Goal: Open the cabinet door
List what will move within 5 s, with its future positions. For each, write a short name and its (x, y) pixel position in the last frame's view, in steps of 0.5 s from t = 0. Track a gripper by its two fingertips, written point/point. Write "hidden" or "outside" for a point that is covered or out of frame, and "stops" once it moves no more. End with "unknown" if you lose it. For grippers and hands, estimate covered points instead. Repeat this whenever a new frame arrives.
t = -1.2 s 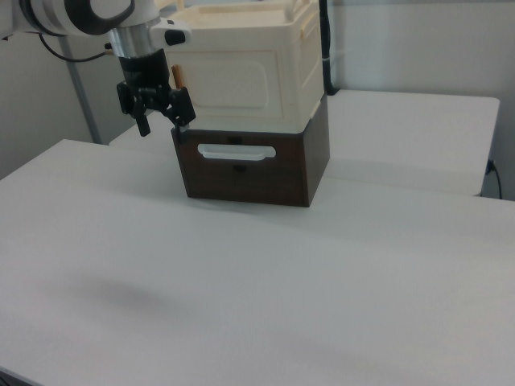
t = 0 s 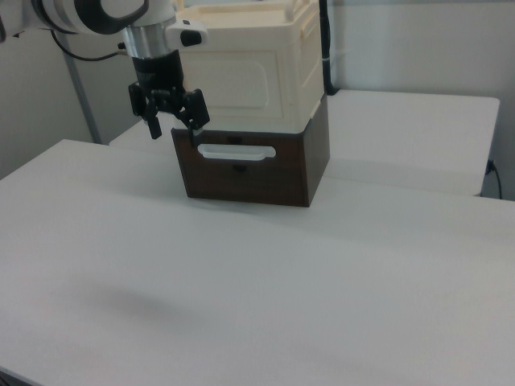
cream cabinet door with orange handle: (227, 84) (227, 84) (227, 84) (227, 84) (227, 84) (227, 86) (227, 88) (231, 91) (242, 99) (254, 107) (266, 109)
gripper: (196, 146)/(160, 139) (201, 115)/(166, 109) (184, 90)/(152, 87) (188, 82)/(160, 78) (182, 76)/(166, 76) (183, 80)/(176, 80) (182, 80)/(176, 80) (174, 96)/(167, 95) (195, 116)/(185, 116) (258, 135)/(220, 135) (286, 145)/(238, 139)

